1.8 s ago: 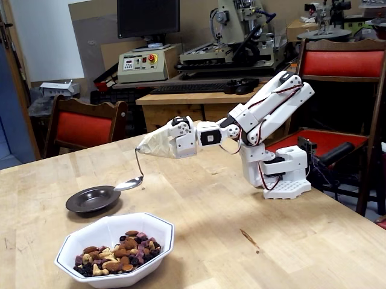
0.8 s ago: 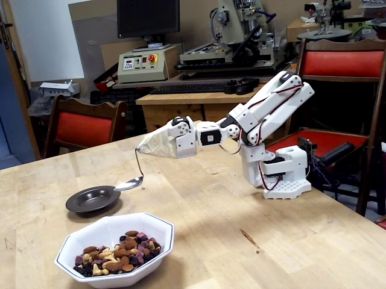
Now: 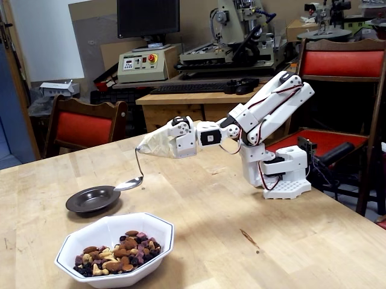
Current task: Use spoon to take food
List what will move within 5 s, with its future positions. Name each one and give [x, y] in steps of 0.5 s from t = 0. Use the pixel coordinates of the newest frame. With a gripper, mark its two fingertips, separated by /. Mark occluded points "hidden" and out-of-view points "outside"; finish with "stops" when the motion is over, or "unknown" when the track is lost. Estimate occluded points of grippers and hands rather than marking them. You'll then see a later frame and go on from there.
bent metal spoon: [134, 177] [134, 177] [130, 175] [126, 182] [118, 175] [120, 178] [131, 199] [142, 219] [145, 225] stops
gripper: [140, 150]/[140, 150] [140, 150]/[140, 150] [136, 144]/[136, 144] [128, 161]/[128, 161] [124, 143]/[124, 143] [133, 135]/[133, 135] [147, 167]/[147, 167] [151, 188]/[151, 188] [152, 197]/[152, 197] [148, 201]/[148, 201] [146, 203]/[146, 203]

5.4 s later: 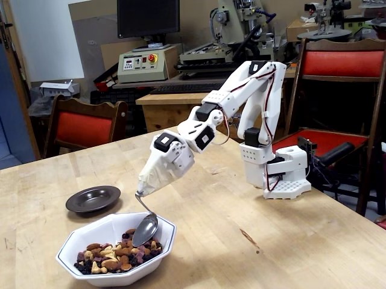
bent metal spoon: [145, 223] [146, 223] [133, 232] [126, 234] [122, 237] [117, 237] [118, 235] [118, 233] [116, 228] [113, 223] [105, 213]
small portion of mixed nuts: [114, 250] [114, 250] [113, 249] [111, 248] [110, 249] [109, 248] [109, 247] [108, 245] [105, 240] [102, 236] [94, 225]
gripper: [146, 201]/[146, 201] [142, 197]/[142, 197] [137, 212]/[137, 212] [126, 209]/[126, 209] [122, 213]/[122, 213] [119, 211]/[119, 211] [118, 200]/[118, 200] [124, 195]/[124, 195] [122, 188]/[122, 188] [122, 188]/[122, 188] [109, 180]/[109, 180]

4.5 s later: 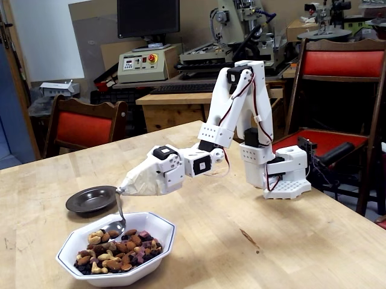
bent metal spoon: [113, 223] [105, 213] [97, 203] [94, 192] [94, 182] [97, 176] [99, 172] [99, 171] [100, 169] [100, 166] [100, 165]
small portion of mixed nuts: [102, 236] [94, 225] [86, 214] [85, 201] [86, 189] [89, 183] [91, 178] [91, 178] [93, 174] [93, 173] [92, 176]
gripper: [122, 188]/[122, 188] [109, 180]/[109, 180] [101, 171]/[101, 171] [98, 165]/[98, 165] [98, 153]/[98, 153] [100, 148]/[100, 148] [101, 146]/[101, 146] stops

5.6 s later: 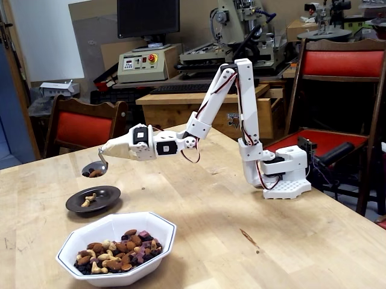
bent metal spoon: [97, 166] [97, 164] [99, 168] [101, 173] [102, 177] [103, 184] [104, 187] [109, 182] [114, 177] [125, 183] [133, 192]
small portion of mixed nuts: [91, 186] [91, 191] [92, 194] [92, 199] stops
gripper: [99, 150]/[99, 150] [99, 150]/[99, 150] [99, 149]/[99, 149] [102, 163]/[102, 163] [102, 163]/[102, 163] [102, 164]/[102, 164] [102, 165]/[102, 165] [99, 153]/[99, 153] [110, 145]/[110, 145] [130, 152]/[130, 152] [139, 161]/[139, 161]

